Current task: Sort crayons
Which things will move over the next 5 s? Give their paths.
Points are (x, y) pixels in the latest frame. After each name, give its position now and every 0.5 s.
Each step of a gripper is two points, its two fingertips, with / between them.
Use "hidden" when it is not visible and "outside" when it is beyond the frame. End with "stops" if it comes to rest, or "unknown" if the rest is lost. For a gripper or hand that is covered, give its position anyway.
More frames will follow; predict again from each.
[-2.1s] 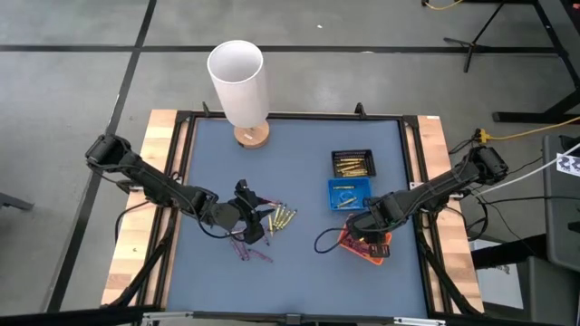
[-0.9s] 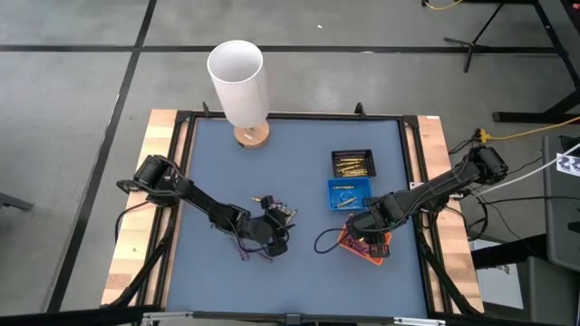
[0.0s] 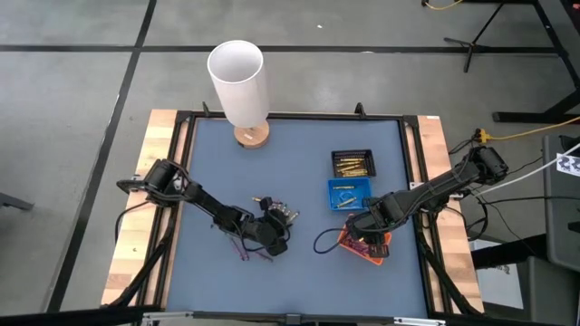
yellow crayon: (291, 218) (293, 220) (296, 222) (298, 225) (315, 213) (332, 202) (343, 196) stops
robot's left gripper: (289, 219)/(291, 225) (290, 223)/(290, 227) (290, 224)/(290, 225) (297, 226)/(297, 227) (310, 215)/(310, 216) (334, 199)/(335, 200) (341, 194)/(341, 195) (341, 195)/(343, 198) (341, 193)/(343, 199) (332, 193)/(333, 198) (287, 190)/(288, 195)
robot's right gripper: (368, 238)/(367, 230) (367, 239)/(366, 230) (367, 239)/(366, 230) (372, 235)/(371, 227) (368, 209)/(367, 200) (360, 212)/(360, 203) (350, 214)/(349, 204) stops

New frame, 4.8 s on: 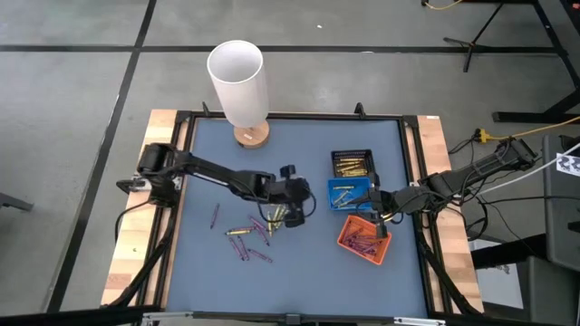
golden yellow crayon: hidden hidden (263, 201) (263, 201) (263, 201) (264, 202) hidden (333, 164) (345, 158) stops
robot's left gripper: (308, 192)/(309, 198) (265, 188)/(265, 193) (253, 197)/(253, 202) (255, 200)/(256, 204) (255, 201)/(255, 204) (257, 204)/(257, 204) (298, 196)/(298, 196) (334, 164)/(334, 164) (342, 165)/(342, 165) (347, 159)/(348, 161) (344, 155)/(347, 161)

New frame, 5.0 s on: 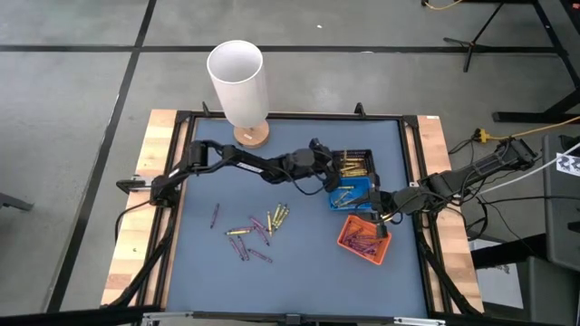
purple crayon: hidden (259, 167) (259, 167) hidden hidden hidden hidden hidden hidden hidden (351, 230)
robot's left gripper: (344, 155)/(347, 161) (309, 151)/(311, 156) (274, 157)/(275, 161) (265, 164)/(266, 168) (259, 168)/(260, 172) (260, 170)/(260, 170) (262, 171)/(262, 171) (285, 178)/(285, 178) (319, 196)/(319, 197) (338, 222)/(338, 223) (348, 232)/(348, 233)

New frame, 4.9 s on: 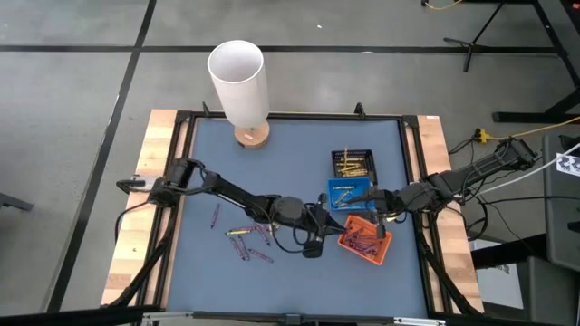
purple crayon: (348, 229) (361, 234) stops
robot's left gripper: (346, 231)/(346, 232) (360, 236)/(360, 237) (360, 228)/(360, 234) (360, 226)/(359, 235) (338, 218)/(338, 225) (300, 202)/(301, 209) (255, 194)/(257, 199) (247, 194)/(249, 199) stops
robot's right gripper: (347, 213)/(346, 203) (346, 213)/(345, 203) (346, 213)/(345, 203) (346, 213)/(345, 203) (334, 221)/(333, 211) (308, 221)/(306, 212) (293, 218)/(291, 210) (282, 225)/(280, 217) (285, 225)/(283, 217) (287, 224)/(284, 218) (286, 222)/(286, 221)

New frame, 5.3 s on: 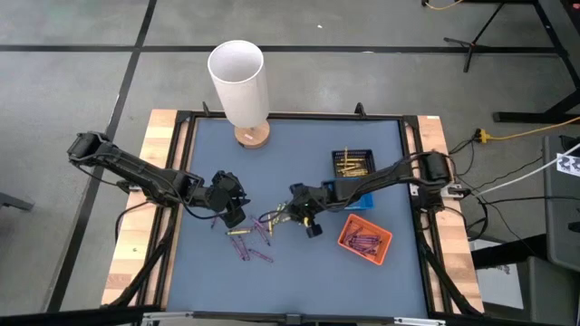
yellow crayon: (285, 219) (314, 213) hidden hidden hidden hidden hidden hidden (350, 203) stops
purple crayon: (215, 216) (215, 216) (215, 216) (215, 216) (215, 216) (215, 216) hidden hidden hidden hidden (285, 215)
robot's left gripper: (248, 197)/(250, 202) (248, 197)/(250, 202) (246, 196)/(248, 201) (226, 200)/(230, 203) (220, 203)/(224, 206) (216, 208)/(221, 211) (211, 214)/(216, 217) (213, 217)/(215, 218) (215, 217)/(215, 217) (243, 222)/(244, 222) (282, 220)/(282, 220)
robot's right gripper: (291, 219)/(291, 217) (316, 213)/(315, 211) (352, 195)/(351, 194) (353, 194)/(353, 193) (353, 194)/(353, 192) (354, 198)/(352, 189) (354, 198)/(352, 189) (363, 197)/(361, 189) (366, 195)/(365, 186) (345, 200)/(344, 192) (317, 202)/(316, 193)

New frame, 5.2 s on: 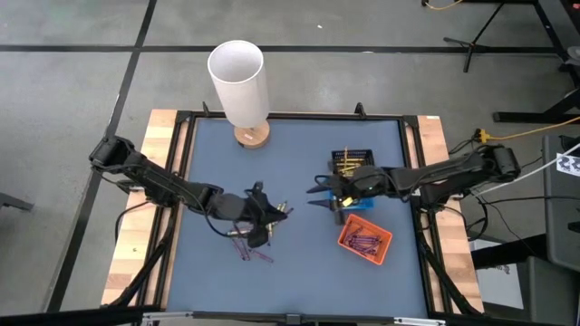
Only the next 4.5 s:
purple crayon: (285, 215) (287, 209) (287, 208) (287, 207) (289, 205) (311, 211) (342, 226) (353, 236) stops
robot's left gripper: (287, 216)/(287, 216) (290, 209)/(290, 209) (291, 204)/(291, 205) (292, 204)/(292, 204) (291, 204)/(292, 205) (289, 201)/(289, 210) (287, 201)/(288, 211) (287, 202)/(288, 212) (275, 220)/(274, 229) (264, 251)/(262, 259)
robot's right gripper: (308, 201)/(308, 192) (298, 207)/(296, 197) (292, 209)/(290, 199) (288, 208)/(287, 202) (288, 207)/(288, 204) (306, 210)/(305, 208) (346, 231)/(346, 229) (355, 236)/(354, 234) stops

